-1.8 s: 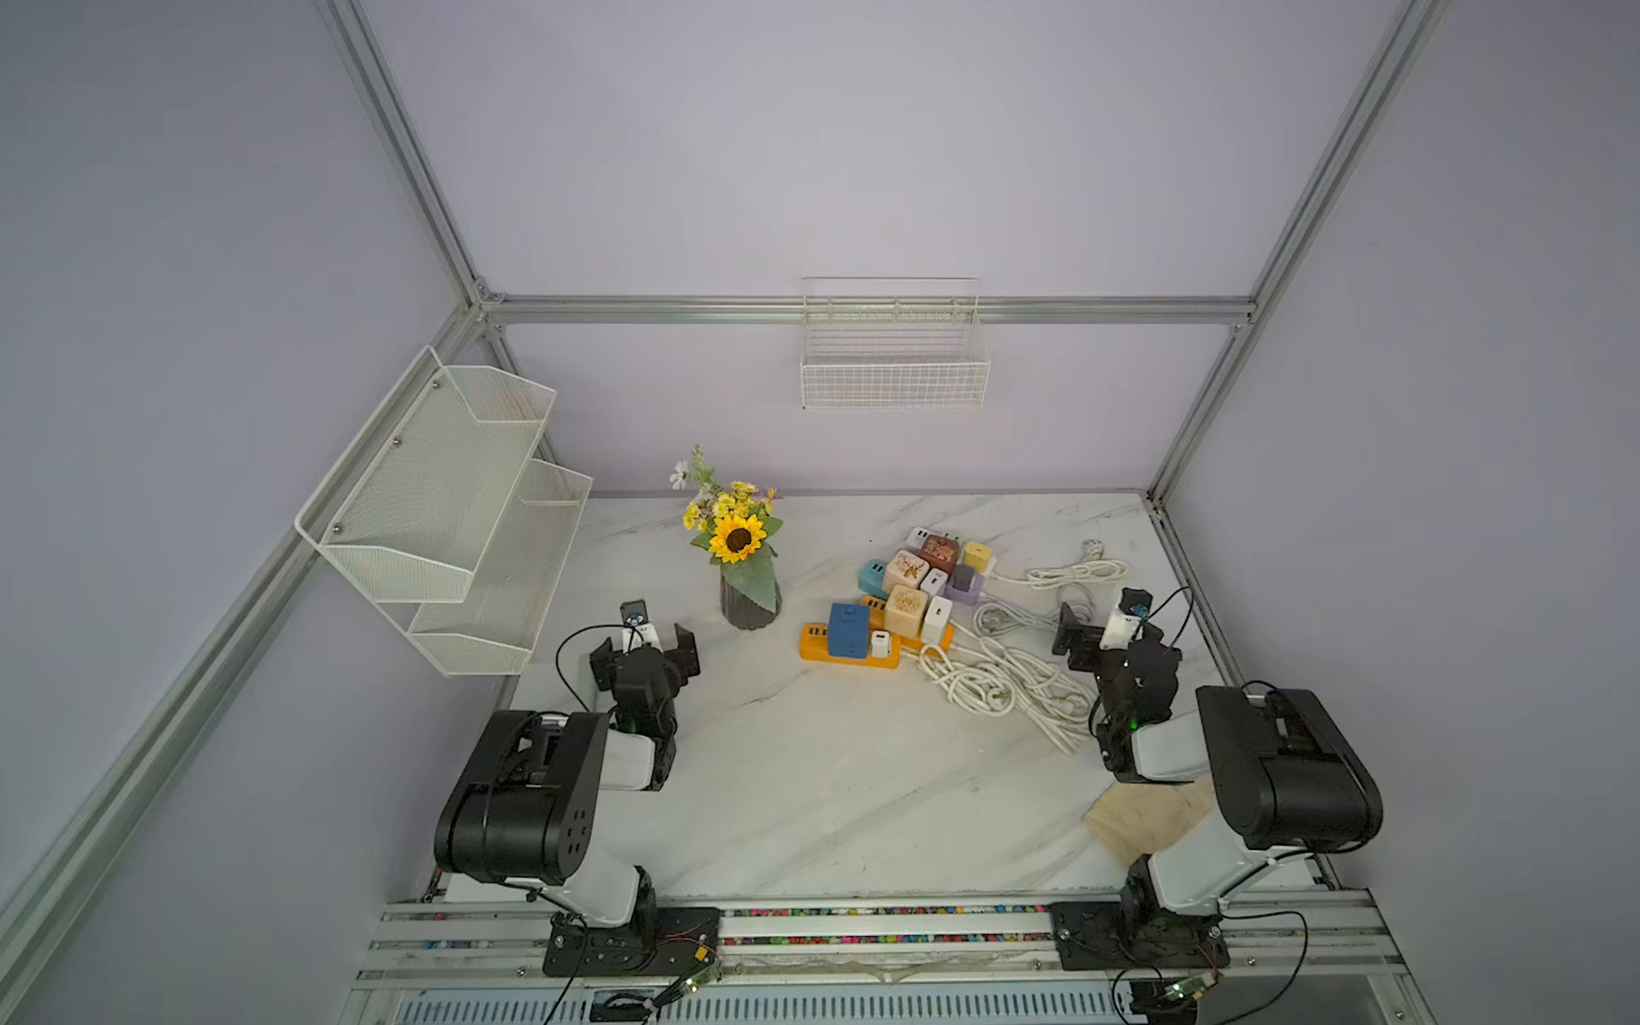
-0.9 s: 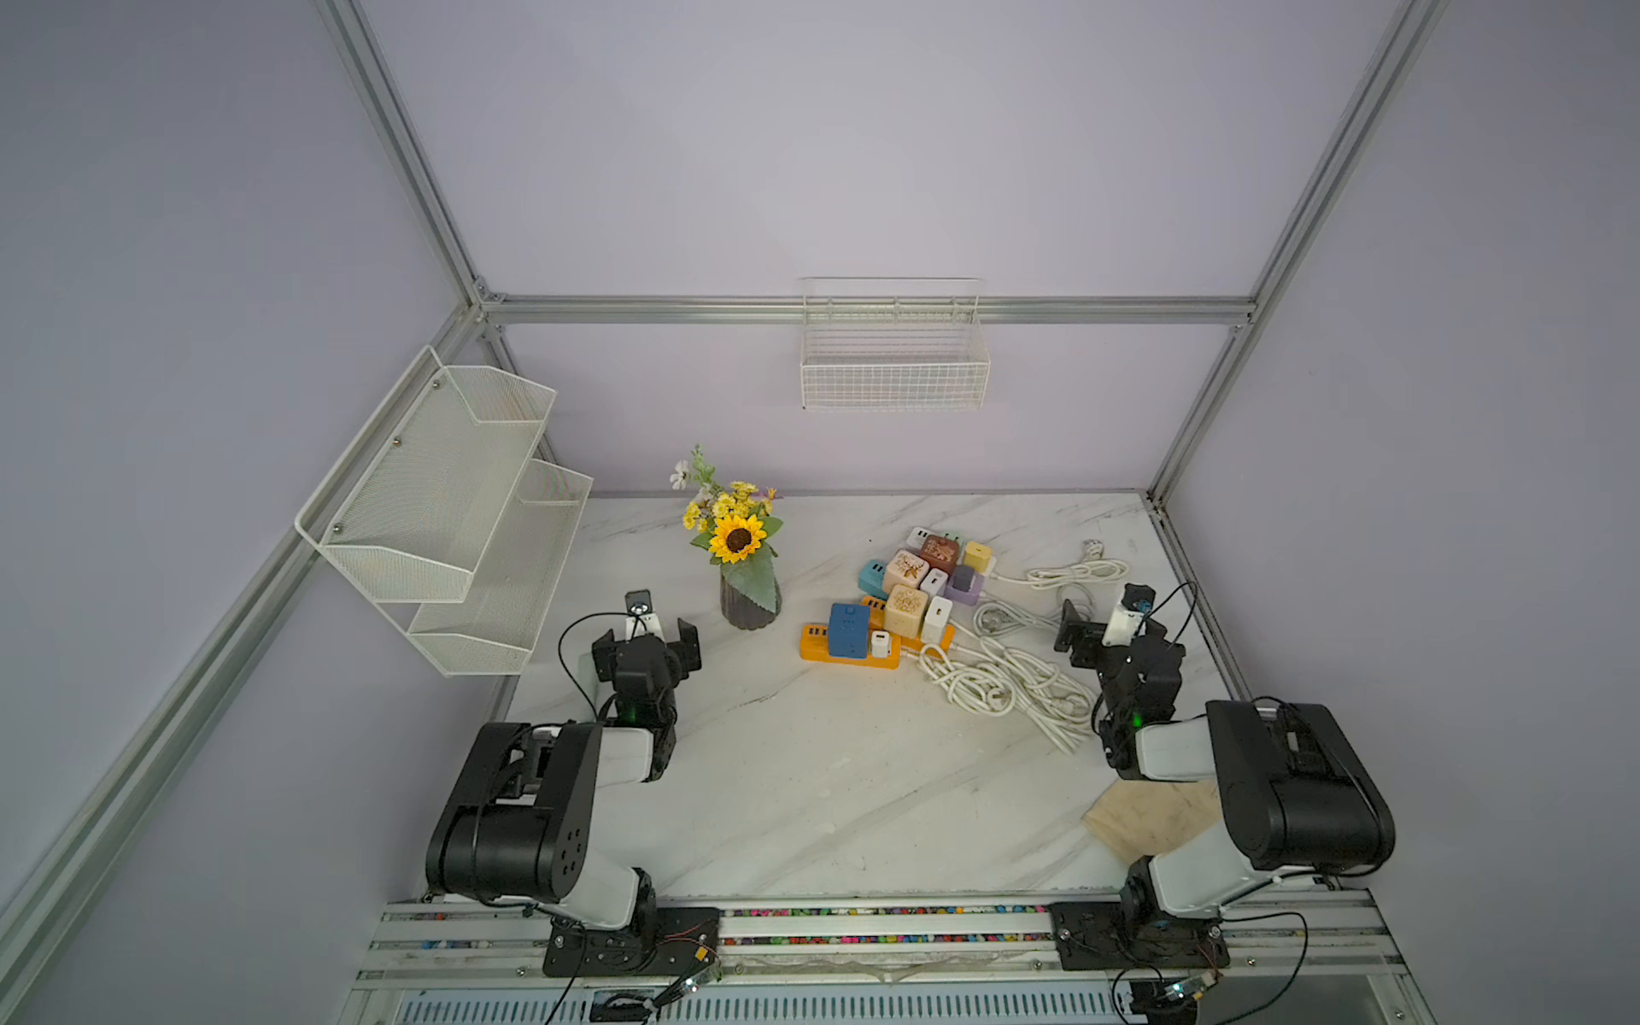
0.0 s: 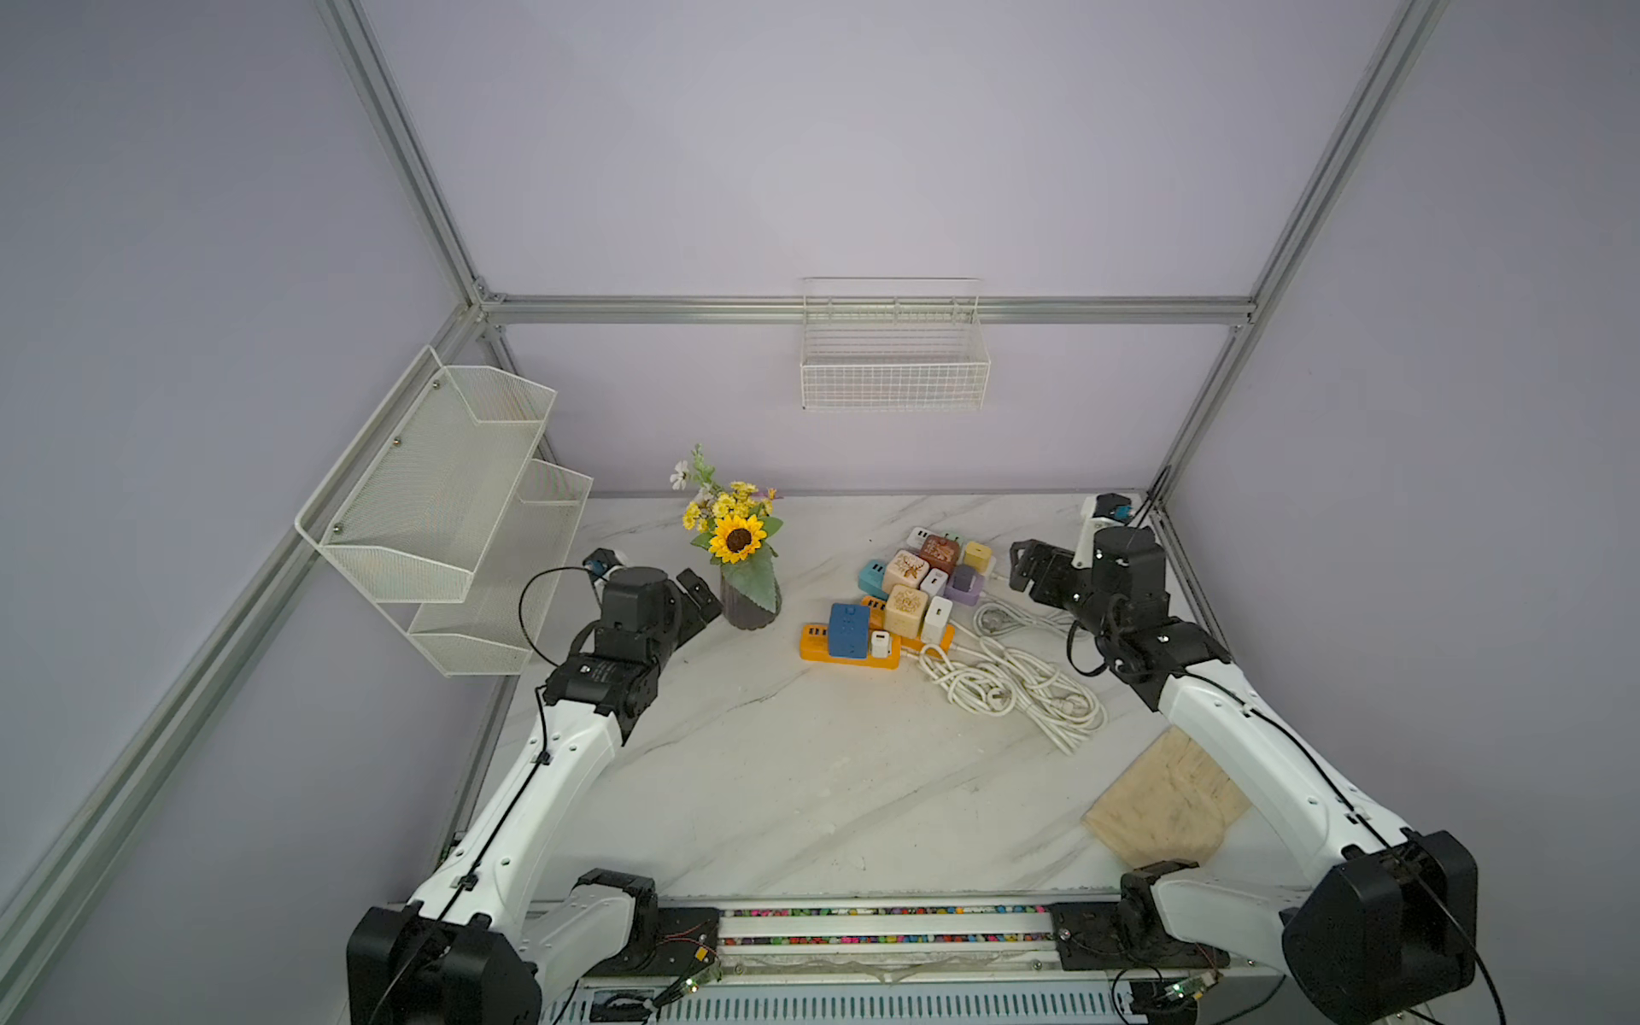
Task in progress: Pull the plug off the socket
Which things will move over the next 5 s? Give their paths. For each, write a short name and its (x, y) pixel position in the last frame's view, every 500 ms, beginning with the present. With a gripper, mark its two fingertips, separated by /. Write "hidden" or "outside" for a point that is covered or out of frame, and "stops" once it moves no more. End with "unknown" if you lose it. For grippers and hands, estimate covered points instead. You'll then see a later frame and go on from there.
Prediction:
orange power strip: (851, 646) (851, 646) (851, 646) (851, 646) (845, 649) (844, 657) (856, 680) (856, 682) (851, 688) (812, 738) (797, 758)
blue cube adapter: (848, 628) (848, 628) (848, 628) (848, 628) (843, 631) (841, 639) (854, 662) (855, 664) (848, 673) (810, 723) (794, 743)
small white charger plug: (879, 643) (879, 643) (879, 643) (879, 643) (872, 651) (869, 665) (879, 690) (879, 692) hidden hidden hidden
robot's left gripper: (653, 626)/(705, 585) (716, 695)/(763, 658) (732, 702)/(776, 666) (735, 699)/(779, 663) (732, 701)/(774, 666) (719, 704)/(760, 667) (715, 718)/(752, 679) (723, 712)/(760, 671) (723, 724)/(753, 675) (732, 755)/(750, 695) (749, 776)/(762, 723)
robot's right gripper: (1013, 548)/(1067, 563) (934, 667)/(973, 661) (917, 671)/(962, 658) (916, 677)/(956, 660) (909, 680)/(925, 670) (897, 717)/(906, 709) (904, 751)/(930, 736) (869, 720)/(907, 690) (863, 709)/(884, 685) (830, 758)/(843, 728) (818, 780)/(829, 748)

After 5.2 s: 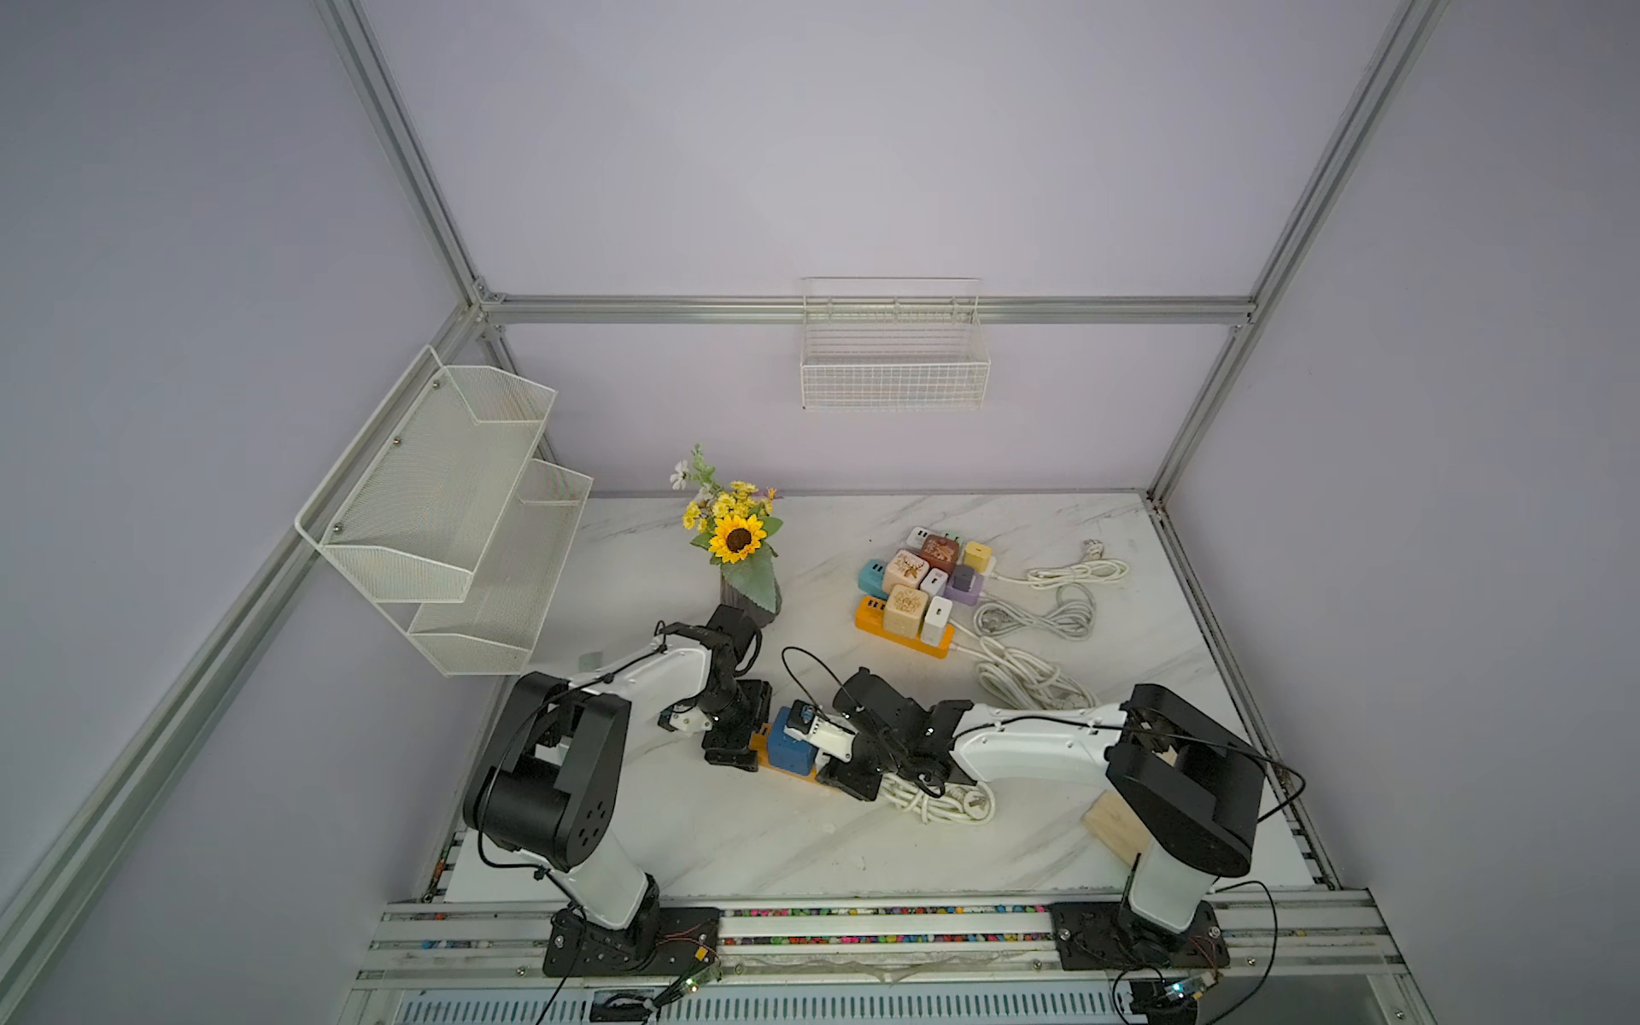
orange power strip: (797, 758) (797, 756) (798, 756) (797, 756) (797, 756) (794, 753) (774, 735) (764, 735) stops
blue cube adapter: (794, 743) (797, 741) (798, 741) (797, 741) (797, 741) (794, 738) (769, 723) (757, 725) stops
small white charger plug: hidden hidden hidden (833, 759) (833, 761) (830, 758) hidden (1035, 820) stops
robot's left gripper: (756, 771)/(766, 726) (761, 762)/(768, 732) (761, 761)/(768, 732) (760, 760)/(768, 731) (759, 759)/(768, 730) (756, 755)/(766, 727) (733, 742)/(743, 713) (720, 743)/(731, 714) stops
robot's right gripper: (818, 780)/(829, 748) (815, 780)/(830, 737) (816, 770)/(830, 736) (825, 771)/(833, 751) (825, 772)/(833, 754) (828, 773)/(837, 755) (938, 734)/(955, 729) (1022, 808)/(1043, 812) (1028, 813)/(1048, 819) (1022, 807)/(1062, 821) (969, 684)/(1019, 686)

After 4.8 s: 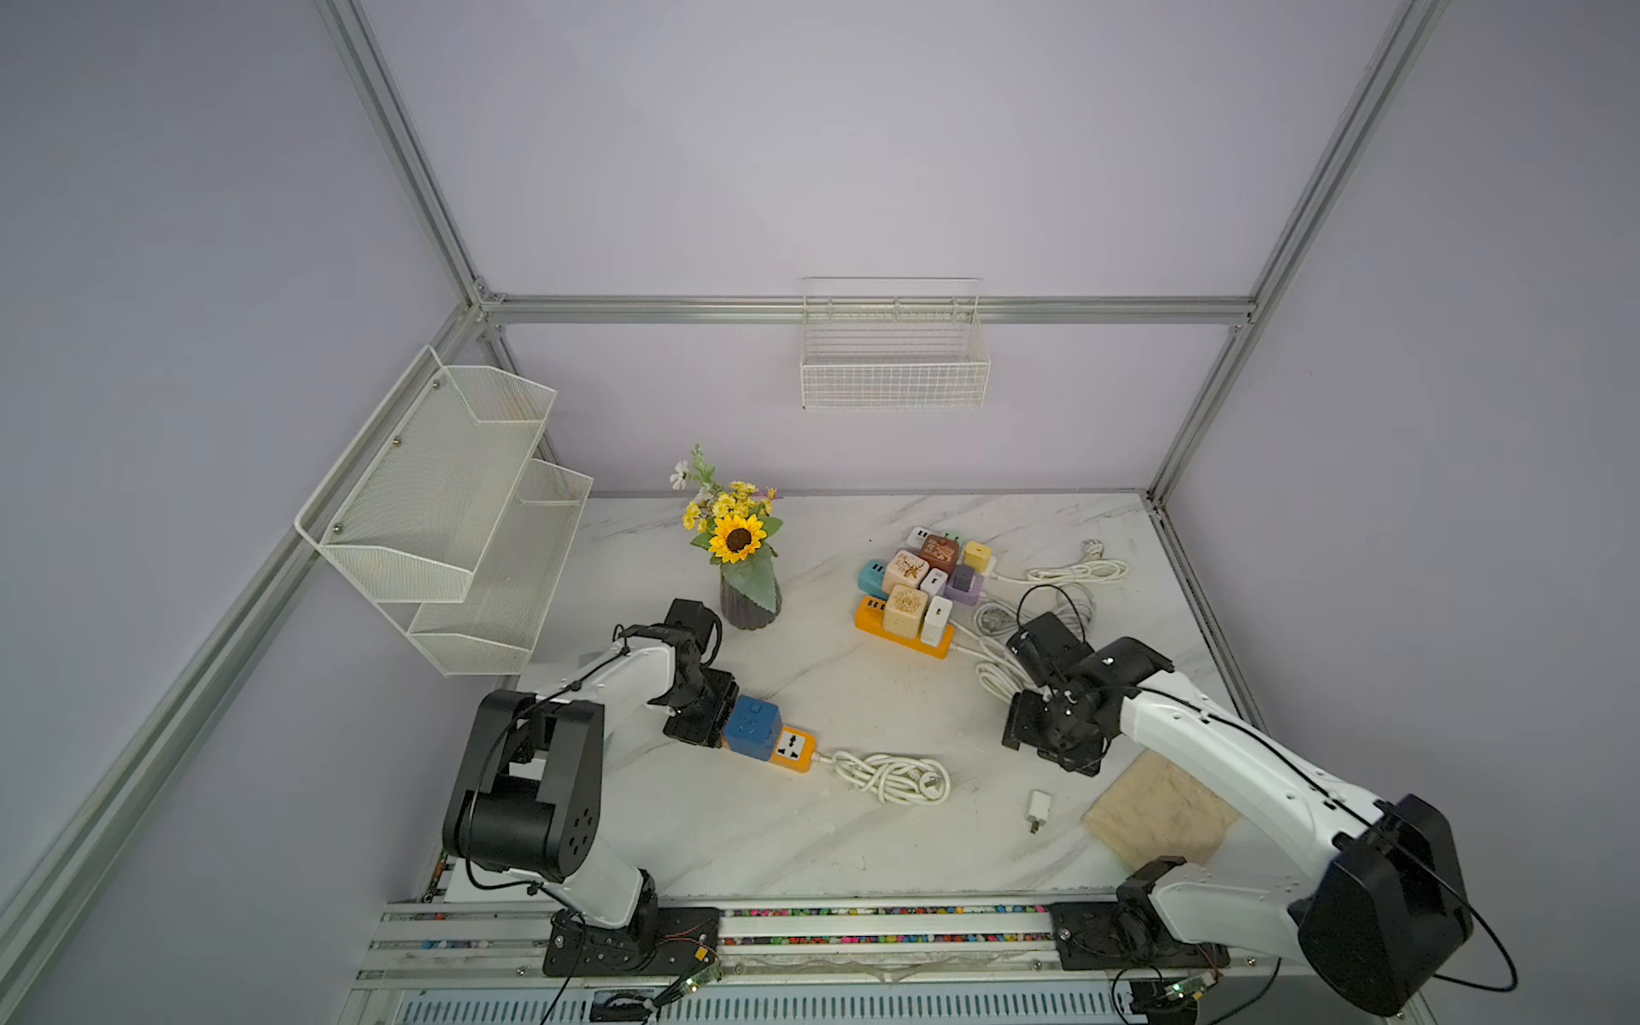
blue cube adapter: (753, 725) (751, 729) (749, 732) (748, 733) (748, 734) (748, 735) (759, 740) (761, 738) (774, 733) (761, 722) (814, 699)
robot's right gripper: (1012, 740)/(1061, 757) (860, 714)/(900, 669) (760, 767)/(784, 701) (733, 762)/(757, 697) (734, 756)/(752, 714) (733, 758)/(750, 718) (744, 763)/(761, 724) (749, 760)/(768, 724) (762, 752)/(781, 715) (743, 732)/(759, 690) (781, 712)/(806, 674)

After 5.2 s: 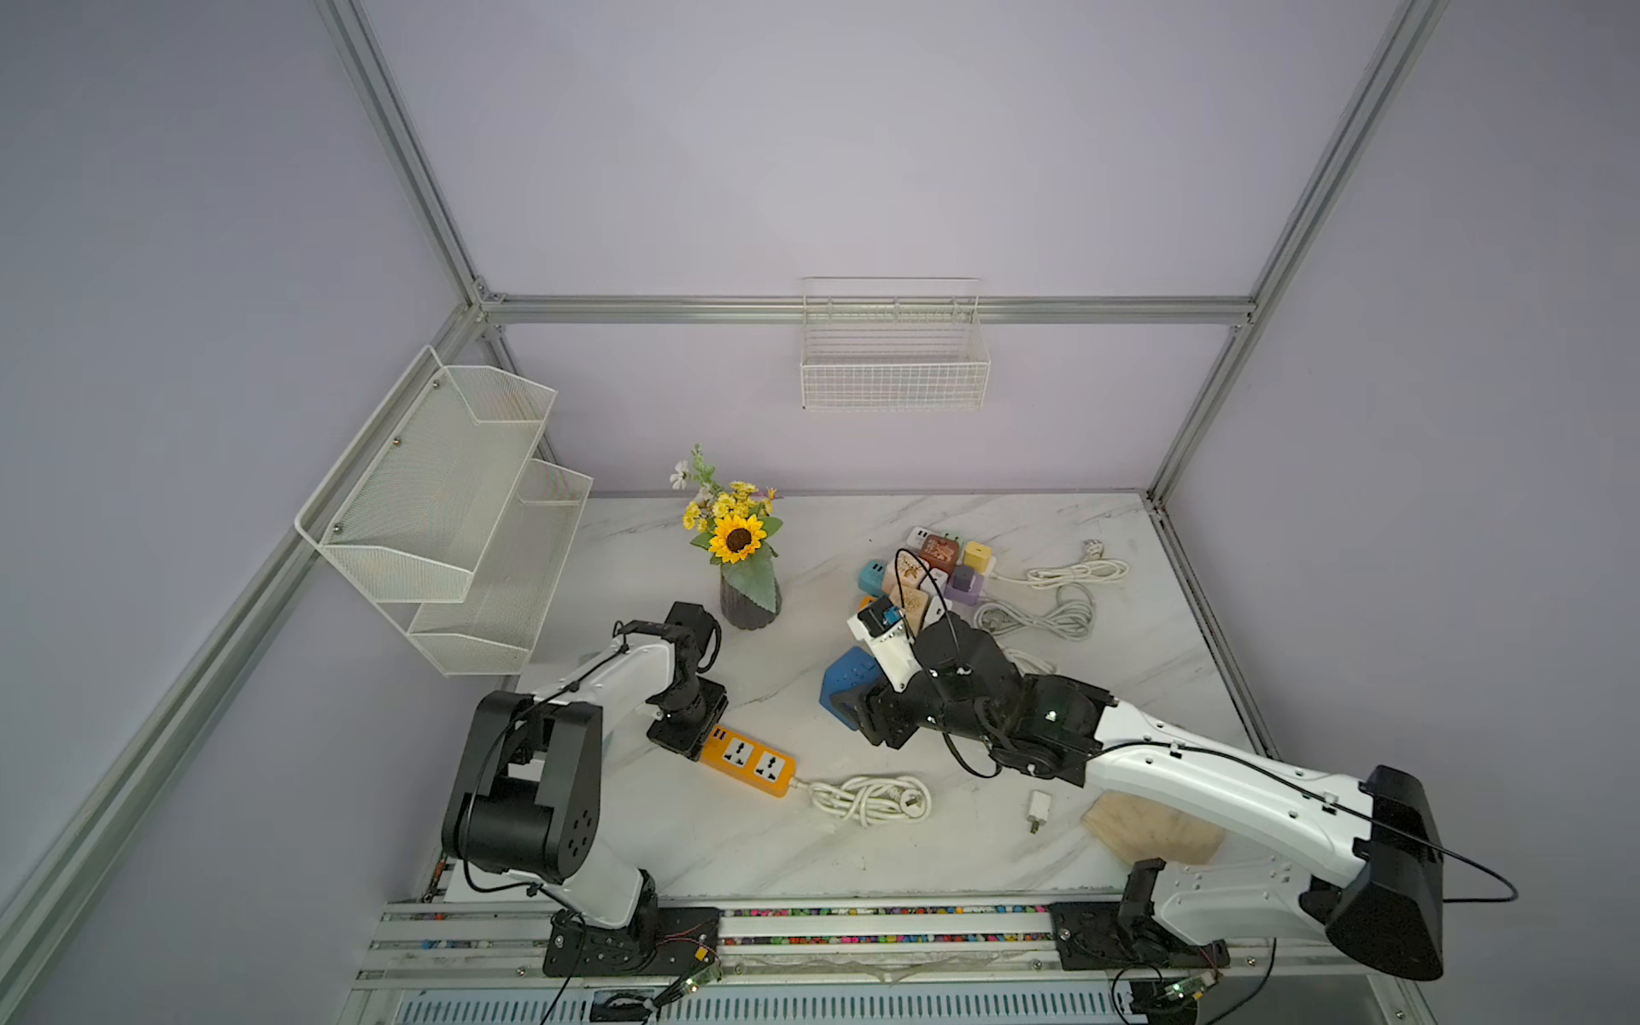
orange power strip: (738, 756) (705, 799) stops
blue cube adapter: (853, 687) (961, 761) (996, 809) (1007, 823) (1003, 805) stops
robot's left gripper: (695, 758)/(711, 731) (659, 798)/(677, 769) (658, 808)/(675, 778) (656, 812)/(677, 776) (650, 824)/(682, 766) (643, 793)/(676, 734) (714, 684)/(748, 638) (776, 686)/(808, 649) (779, 687)/(810, 650) (775, 690)/(806, 654) (767, 700)/(798, 661)
robot's right gripper: (833, 700)/(864, 671) (936, 759)/(978, 757) (977, 811)/(1022, 819) (979, 813)/(1024, 821) (972, 797)/(1026, 807) (971, 751)/(1034, 762) (941, 638)/(987, 618) (936, 648)/(970, 618) (929, 645)/(960, 607) (923, 633)/(944, 603) (914, 640)/(930, 613)

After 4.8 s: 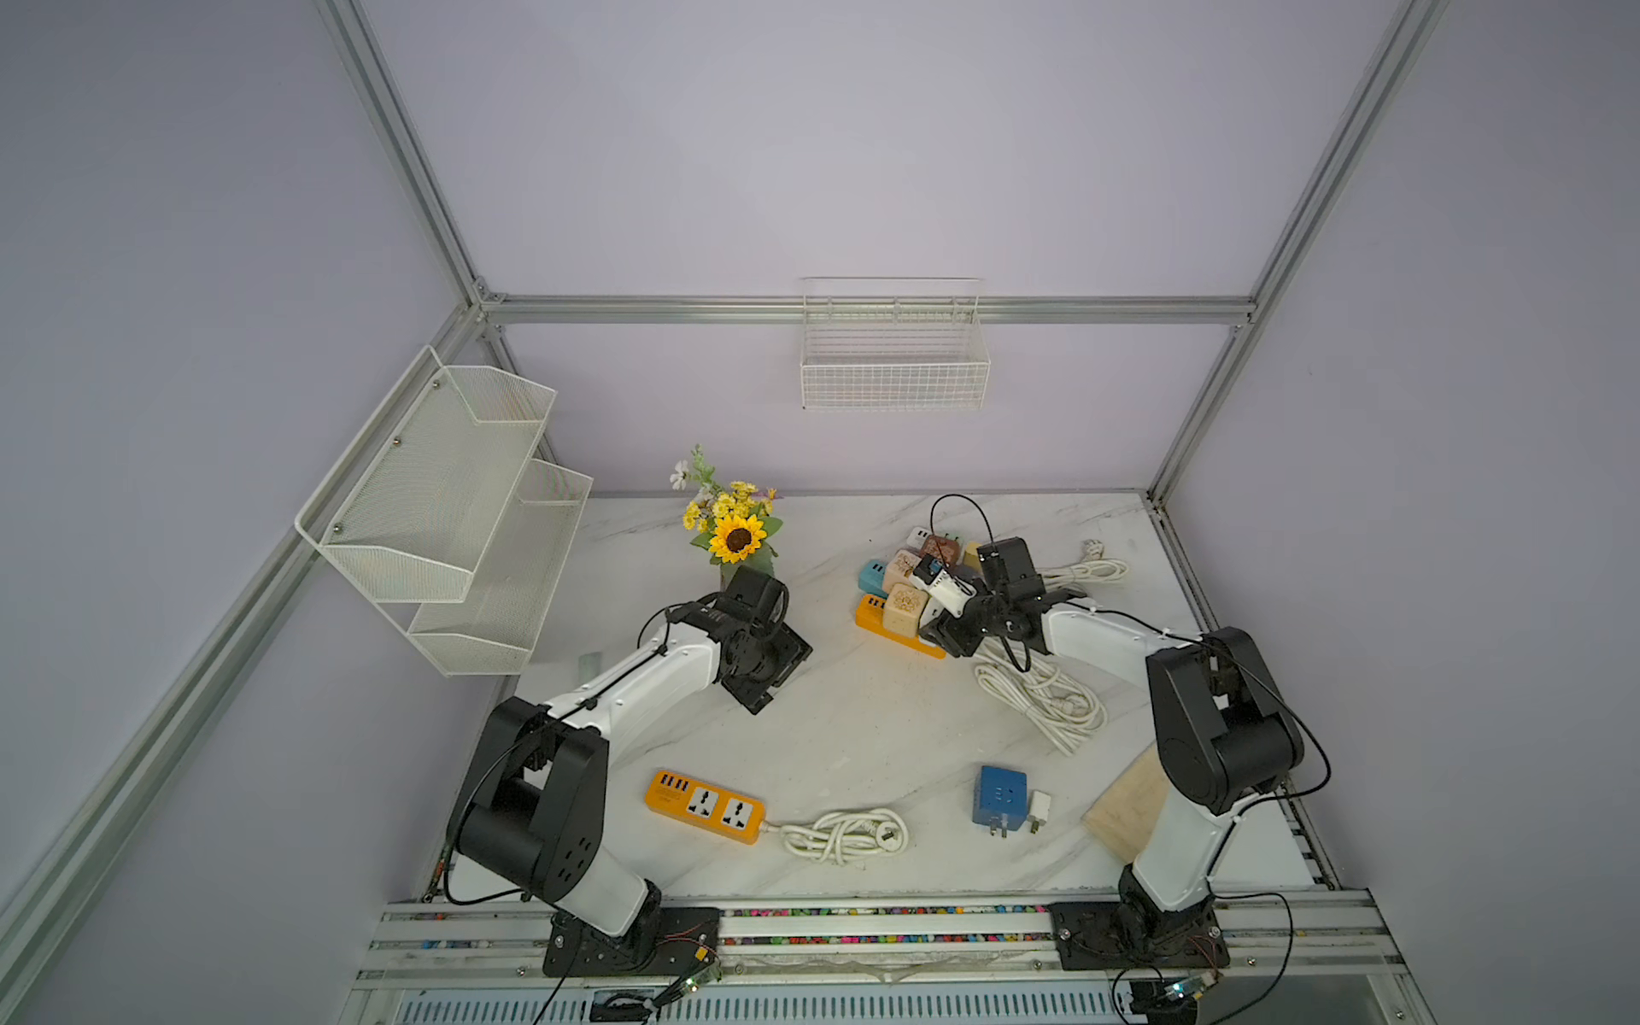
orange power strip: (902, 628) (869, 666) (813, 726) (798, 736) (795, 737) (794, 738) (794, 738) (794, 738) (796, 737) (790, 730) (770, 719)
beige cube adapter: (905, 610) (869, 651) (811, 711) (795, 721) (792, 722) (792, 723) (792, 723) (792, 723) (793, 722) (785, 717) (763, 707)
large white adapter plug: (933, 618) (899, 656) (846, 714) (831, 725) (828, 727) (828, 728) (829, 727) (830, 725) (829, 710) (852, 701) (939, 768)
robot's left gripper: (772, 695)/(804, 658) (754, 711)/(785, 667) (747, 748)/(766, 692) (756, 752)/(768, 699) (761, 750)/(770, 707) (762, 750)/(768, 721) (760, 751)/(766, 722) (760, 750)/(767, 722) (760, 749)/(768, 721) (748, 739)/(756, 710) (734, 733)/(741, 703)
robot's right gripper: (920, 634)/(937, 607) (887, 675)/(900, 644) (828, 744)/(839, 708) (819, 743)/(832, 708) (817, 746)/(830, 710) (816, 746)/(827, 709) (816, 747)/(827, 710) (819, 747)/(830, 710) (810, 728)/(823, 690) (830, 702)/(852, 668) (925, 773)/(961, 759)

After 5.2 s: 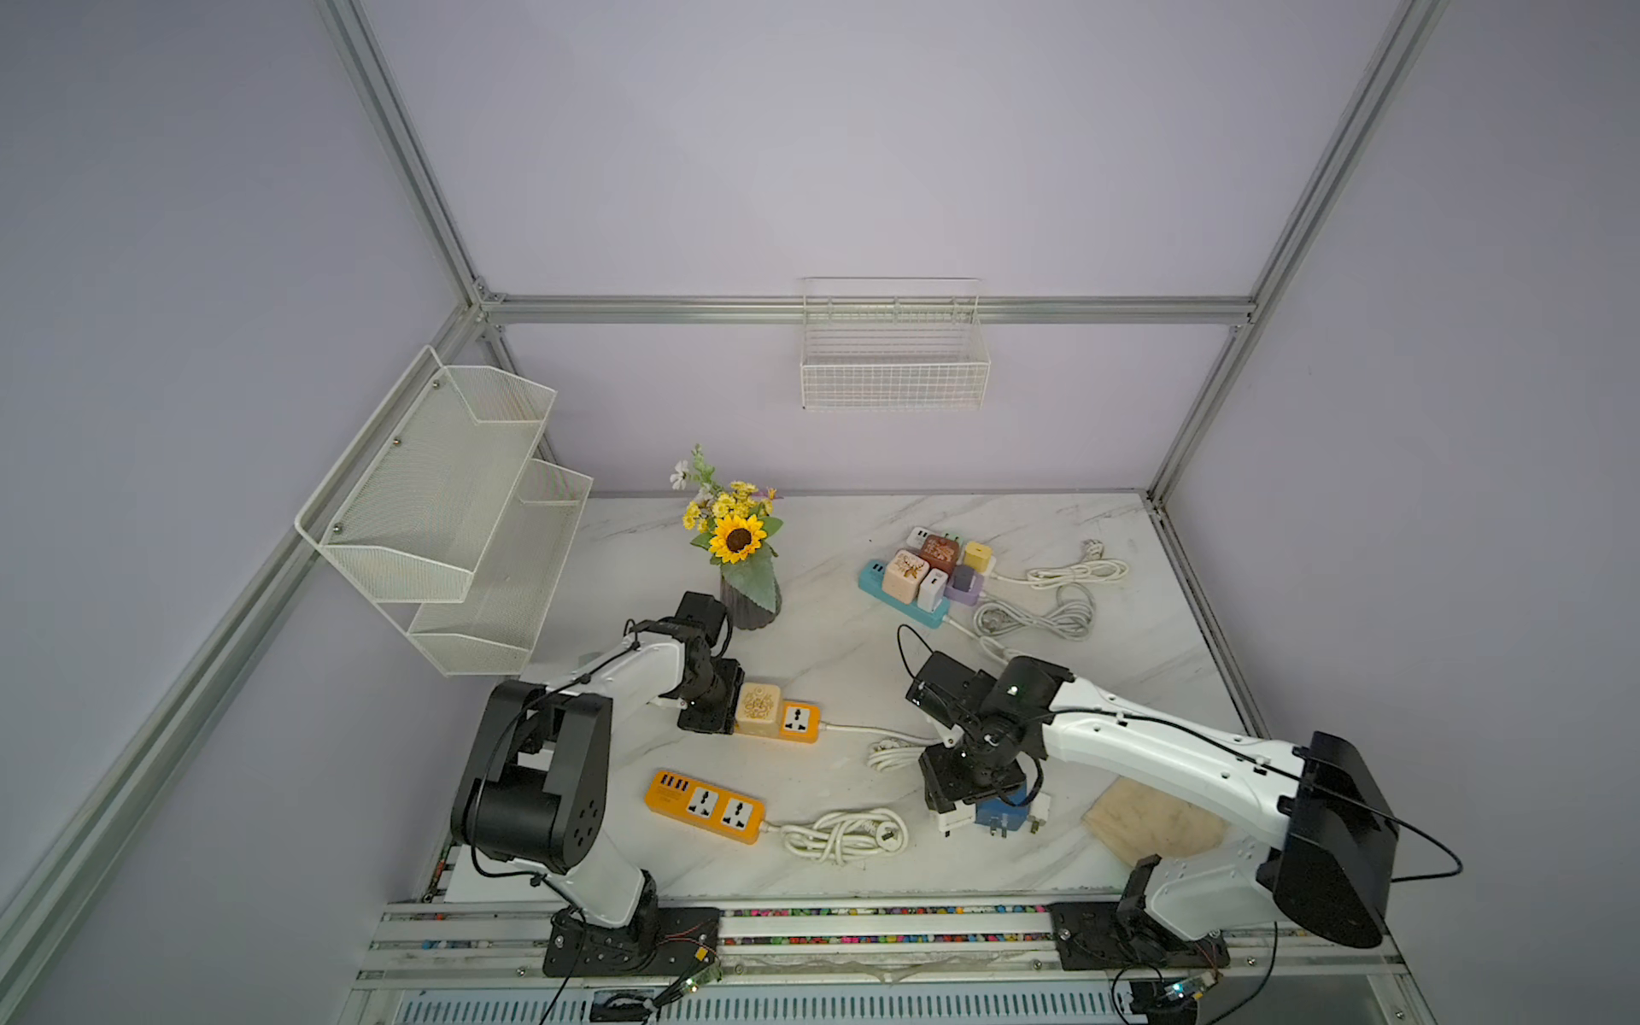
robot's right gripper: (930, 804)/(969, 794) (942, 819)/(982, 810) (950, 810)/(990, 801) (946, 808)/(994, 798) (927, 760)/(976, 748) (807, 722)/(833, 667) (753, 741)/(769, 679) (741, 743)/(757, 688) (742, 734)/(755, 695) stops

